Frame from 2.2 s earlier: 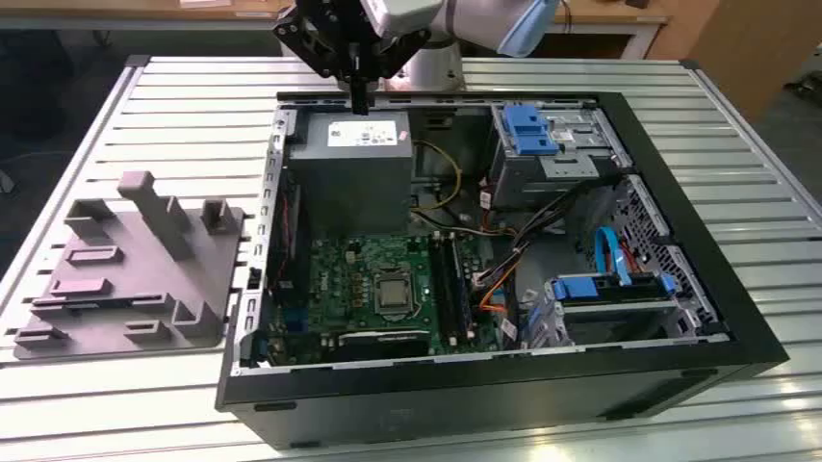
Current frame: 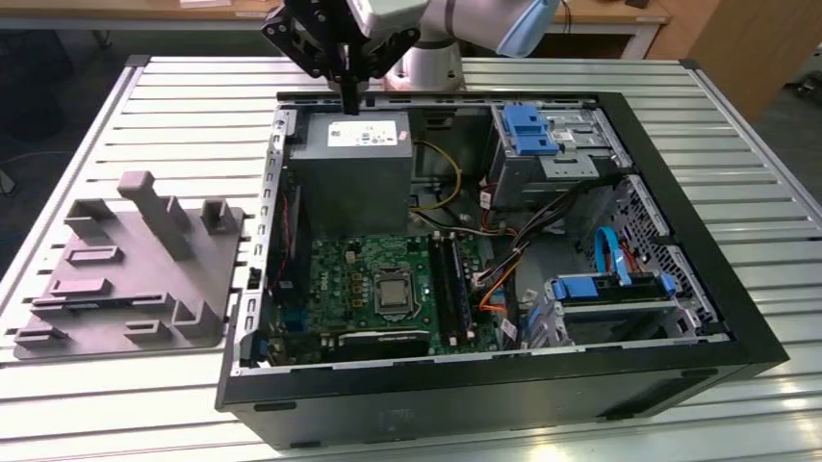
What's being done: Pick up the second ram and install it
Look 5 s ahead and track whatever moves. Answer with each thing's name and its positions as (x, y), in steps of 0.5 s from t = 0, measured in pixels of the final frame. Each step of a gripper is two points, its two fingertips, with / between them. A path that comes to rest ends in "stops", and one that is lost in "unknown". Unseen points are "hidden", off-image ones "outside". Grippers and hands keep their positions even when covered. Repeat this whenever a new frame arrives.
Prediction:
gripper: (354, 113)/(354, 113) (349, 113)/(349, 113) (342, 113)/(342, 113) (336, 113)/(336, 113) (328, 113)/(328, 113) (319, 114)/(318, 114) (307, 114)/(307, 114) (296, 114)/(296, 114) (284, 115)/(284, 115) (272, 115)/(272, 115) (259, 115)/(259, 115)

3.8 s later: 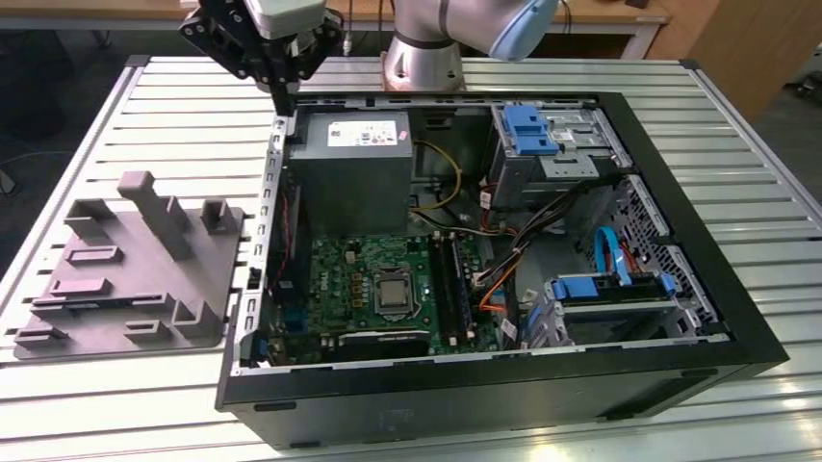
gripper: (289, 114)/(289, 114) (277, 115)/(277, 115) (265, 115)/(265, 115) (251, 115)/(251, 115) (238, 116)/(238, 116) (225, 116)/(225, 116) (213, 117)/(212, 117) (201, 118)/(201, 118) (190, 119)/(189, 119) (180, 120)/(179, 120) (170, 121)/(170, 121)

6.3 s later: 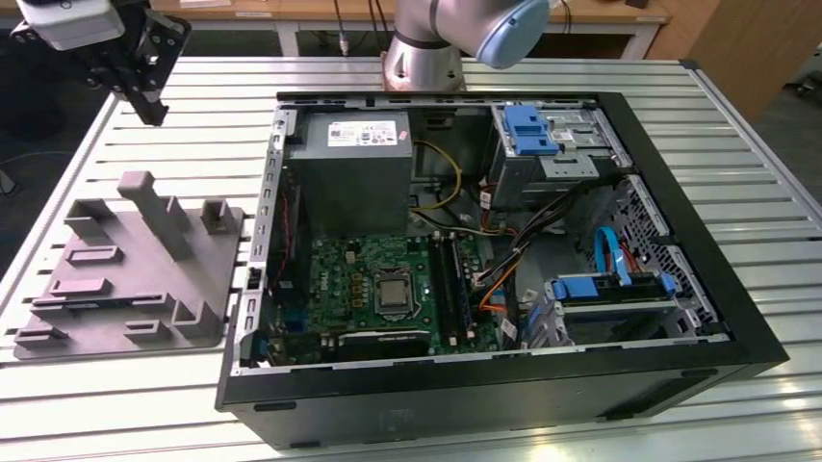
gripper: (161, 122)/(161, 122) (153, 125)/(153, 125) (145, 128)/(145, 128) (137, 130)/(137, 130) (129, 132)/(128, 132) (120, 135)/(120, 135) (112, 137)/(112, 137) (104, 140)/(104, 140) (97, 143)/(96, 143) (89, 145)/(88, 145) (80, 148)/(80, 148)

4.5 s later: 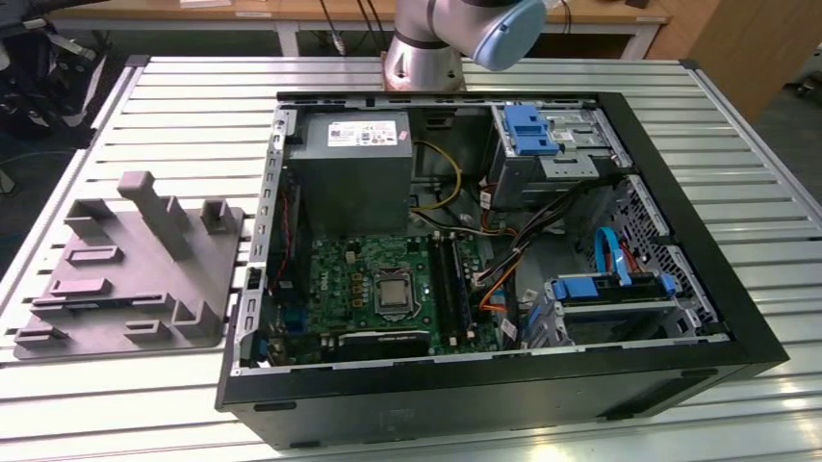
gripper: (89, 145)/(88, 145) (80, 148)/(80, 148) (73, 152)/(73, 152) (69, 156)/(68, 156) (64, 160)/(63, 160) (59, 165)/(59, 165) (56, 170)/(56, 170) (54, 177)/(53, 177) (49, 185)/(49, 185) (46, 192)/(46, 192) (46, 199)/(46, 199)

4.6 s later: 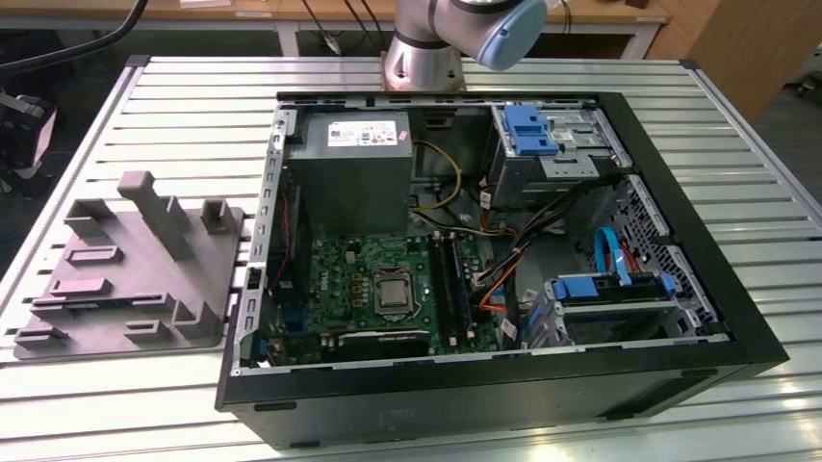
gripper: (46, 194)/(46, 194) (46, 200)/(46, 200) (44, 204)/(44, 204) (43, 207)/(42, 207) (41, 211)/(41, 211) (41, 215)/(40, 215) (41, 218)/(41, 218) (41, 220)/(41, 220) stops

